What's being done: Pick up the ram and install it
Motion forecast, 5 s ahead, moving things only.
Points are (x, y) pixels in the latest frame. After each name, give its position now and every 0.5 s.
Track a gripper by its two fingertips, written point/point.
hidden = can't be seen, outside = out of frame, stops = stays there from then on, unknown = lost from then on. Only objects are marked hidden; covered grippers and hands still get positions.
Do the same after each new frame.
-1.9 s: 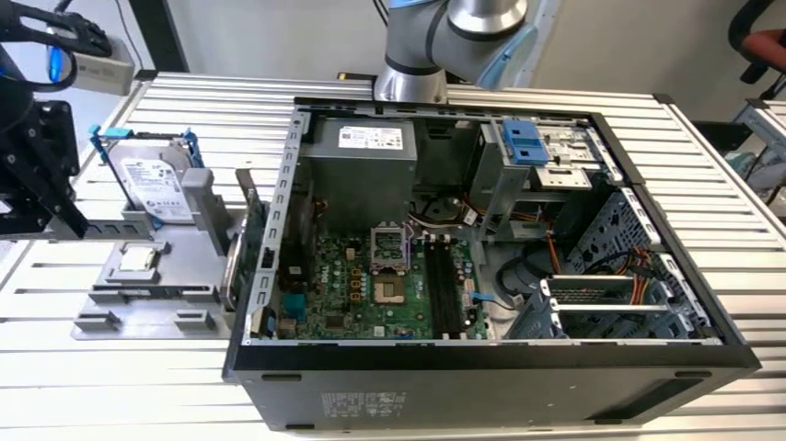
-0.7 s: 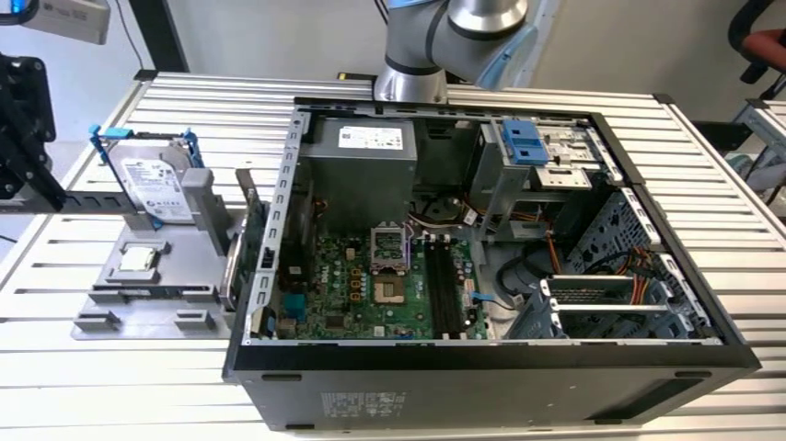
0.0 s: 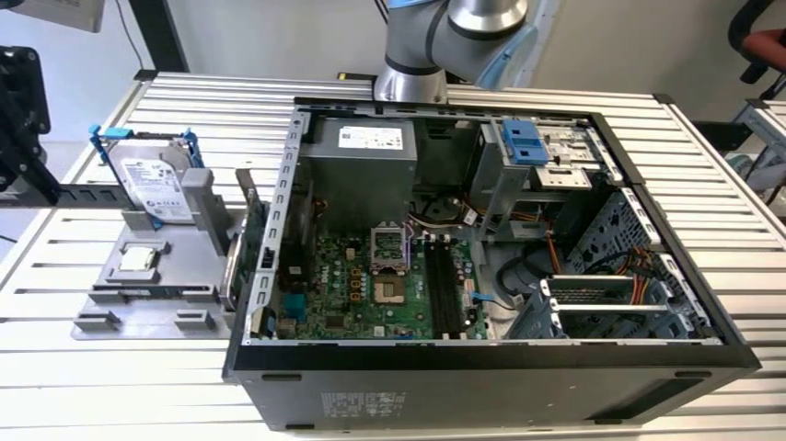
RAM stick: (44, 196) (43, 195) (45, 195) (72, 196) (99, 196) (127, 196) (156, 197) (184, 197) (212, 197) (229, 197) (246, 197)
gripper: (47, 196)/(47, 196) (46, 194)/(46, 194) (49, 194)/(49, 194) (73, 195)/(73, 195) (104, 195)/(104, 195) (133, 196)/(133, 196) (162, 196)/(162, 196) (189, 196)/(189, 196) (215, 197)/(215, 197) (238, 197)/(238, 197) (257, 197)/(257, 197)

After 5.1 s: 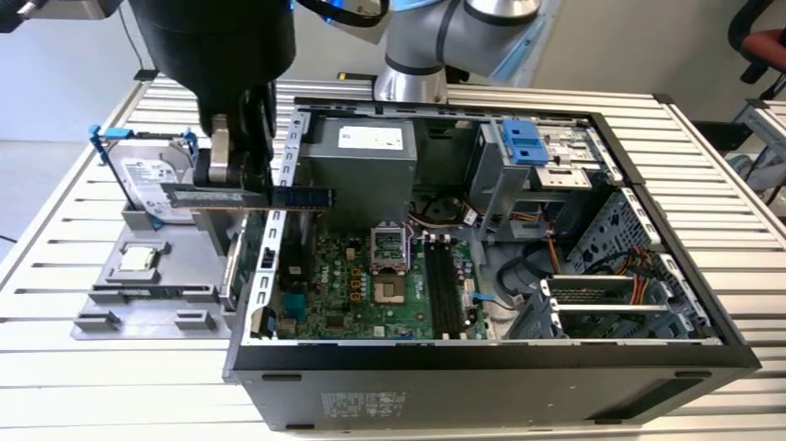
RAM stick: (249, 197) (267, 198) (285, 198) (309, 198) (336, 198) (364, 198) (388, 199) (408, 199) (428, 199) (448, 199) (468, 200)
gripper: (261, 197)/(261, 197) (277, 198)/(277, 198) (292, 198)/(292, 198) (317, 198)/(317, 198) (345, 199)/(345, 199) (372, 199)/(372, 199) (399, 199)/(399, 199) (423, 200)/(423, 200) (439, 200)/(439, 200) (454, 200)/(454, 200) (471, 200)/(471, 200)

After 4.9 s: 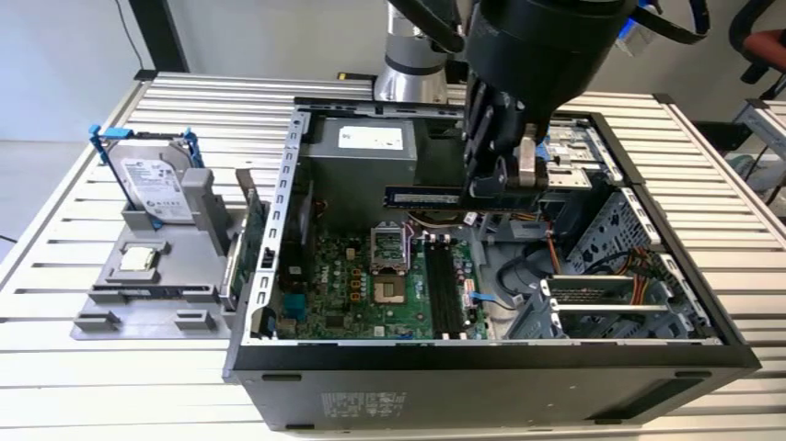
RAM stick: (464, 200) (482, 200) (499, 200) (515, 199) (521, 195) (523, 190) (519, 176) (514, 162) (510, 155) (506, 151) (502, 148)
gripper: (467, 200)/(467, 200) (484, 200)/(484, 200) (502, 201)/(502, 201) (521, 201)/(521, 201) (531, 201)/(531, 201) (528, 193)/(528, 193) (523, 179)/(523, 179) (518, 166)/(518, 166) (512, 152)/(512, 152) (509, 148)/(509, 148) (505, 147)/(505, 147)

